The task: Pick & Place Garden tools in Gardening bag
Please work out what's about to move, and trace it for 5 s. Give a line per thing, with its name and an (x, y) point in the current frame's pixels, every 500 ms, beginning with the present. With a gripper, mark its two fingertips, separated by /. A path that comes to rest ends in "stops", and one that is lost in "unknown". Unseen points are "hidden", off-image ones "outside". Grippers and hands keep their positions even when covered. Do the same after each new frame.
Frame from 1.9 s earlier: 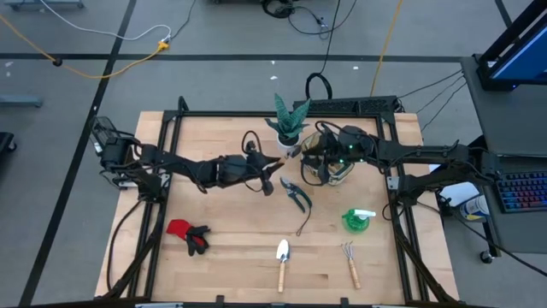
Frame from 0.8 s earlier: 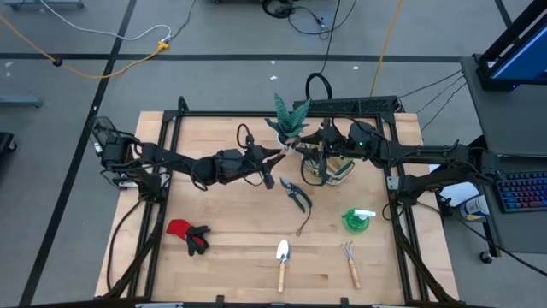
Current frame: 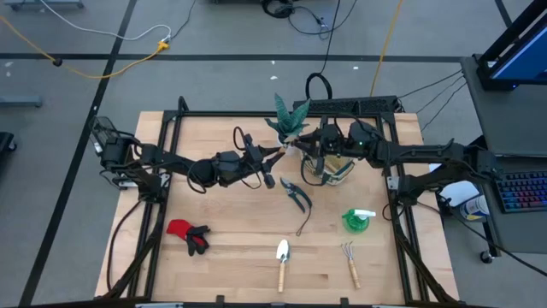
narrow trowel with wooden handle: (285, 146) (284, 145) (284, 146) (287, 151) (289, 152) (297, 154) (308, 156) (317, 156) (327, 152) (337, 149) (332, 154)
robot's left gripper: (282, 148)/(284, 152) (281, 147)/(283, 151) (280, 148)/(284, 154) (278, 149)/(283, 158) (278, 152)/(283, 161) stops
robot's right gripper: (293, 142)/(293, 139) (289, 139)/(289, 139) (289, 142)/(289, 142) (292, 148)/(292, 148) (294, 149)/(294, 149) (299, 152)/(299, 152) (313, 152)/(313, 152) (325, 149)/(325, 149) (337, 141)/(337, 141) (342, 146)/(342, 146) (335, 151)/(335, 151)

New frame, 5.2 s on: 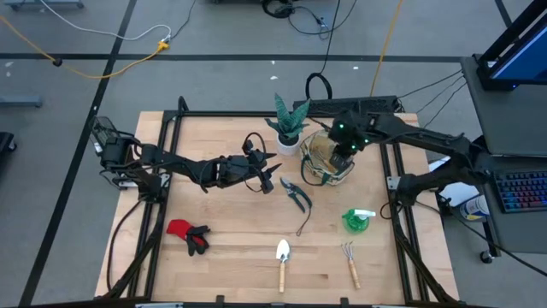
green spray bottle: (356, 220) (356, 220) (356, 220) (356, 220) (356, 220) (356, 220) (356, 220) (356, 220) (356, 220) (350, 217) (329, 204)
robot's right gripper: (333, 154)/(333, 154) (327, 156)/(327, 156) (321, 157)/(321, 157) (319, 157)/(320, 155) (318, 158)/(321, 152) (318, 161)/(321, 154) (317, 177)/(319, 169) (323, 196)/(325, 189) (328, 216)/(330, 209) (333, 234)/(335, 228) (333, 236)/(336, 230)

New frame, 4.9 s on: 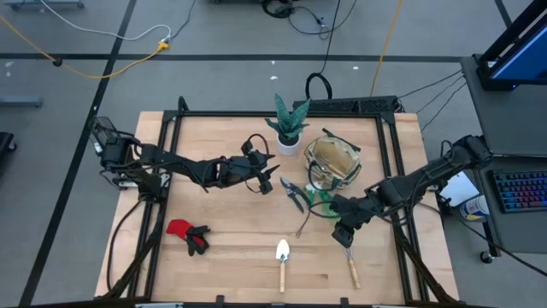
hand rake with wooden handle: (351, 264) (351, 264) (351, 264) (351, 264) (351, 264) (351, 264) (351, 264) (351, 263) (349, 261) (341, 255) (331, 240)
robot's right gripper: (333, 236)/(336, 230) (335, 238)/(338, 232) (343, 249)/(347, 243) (351, 251)/(355, 247) (349, 245)/(353, 240) (350, 245)/(353, 239) (349, 245)/(351, 238) (350, 243)/(350, 239) (349, 241)/(349, 241) (341, 236)/(341, 236) (329, 217)/(329, 217)

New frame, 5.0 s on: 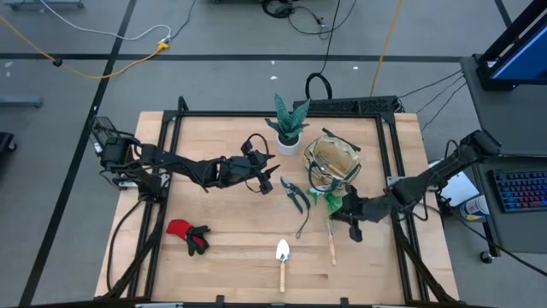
hand rake with wooden handle: (331, 240) (323, 221) (314, 201) (315, 183) (321, 166) (327, 149) (328, 143) (329, 149) hidden hidden hidden
robot's right gripper: (329, 217)/(329, 217) (319, 202)/(319, 202) (314, 183)/(314, 183) (314, 153)/(314, 153) (321, 138)/(321, 138) (335, 126)/(335, 126) (337, 120)/(337, 120) (341, 136)/(341, 136) (336, 146)/(336, 146) (331, 152)/(330, 150) (330, 153)/(329, 148)

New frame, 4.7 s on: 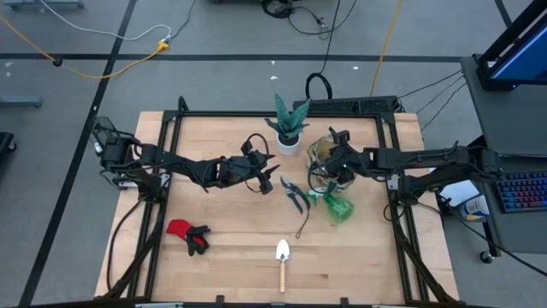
robot's left gripper: (275, 156)/(280, 165) (275, 156)/(280, 165) (275, 156)/(280, 165) (280, 166)/(283, 175) (280, 177)/(282, 186) (277, 196)/(280, 204) (273, 215)/(276, 222) (266, 227)/(270, 233) (264, 231)/(268, 235) (266, 237)/(270, 241) (275, 253)/(279, 258)
robot's right gripper: (330, 152)/(330, 150) (330, 154)/(329, 147) (327, 153)/(327, 144) (327, 153)/(327, 144) (328, 157)/(329, 147) (324, 167)/(325, 157) (320, 179)/(321, 168) (320, 193)/(319, 181) (311, 215)/(307, 204) (306, 230)/(302, 219) (300, 249)/(295, 239)

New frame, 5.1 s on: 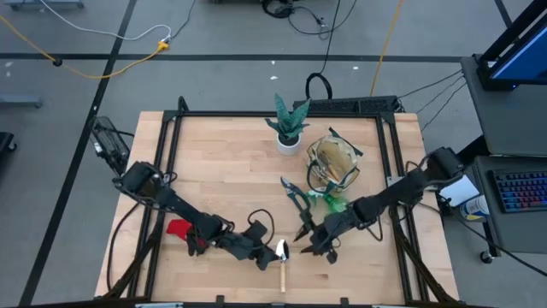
robot's left gripper: (274, 254)/(279, 259) (269, 253)/(274, 258) (274, 250)/(279, 254) (275, 250)/(280, 255) (275, 253)/(279, 258) (268, 252)/(270, 260) (272, 251)/(272, 260) (276, 243)/(274, 254) (278, 240)/(275, 250) (283, 253)/(279, 263) (286, 262)/(281, 272)
robot's right gripper: (300, 252)/(294, 242) (296, 256)/(291, 250) (293, 257)/(287, 250) (294, 257)/(288, 251) (287, 253)/(282, 248) (285, 248)/(282, 245) (284, 248)/(281, 243) (295, 264)/(291, 253) (297, 271)/(295, 259) stops

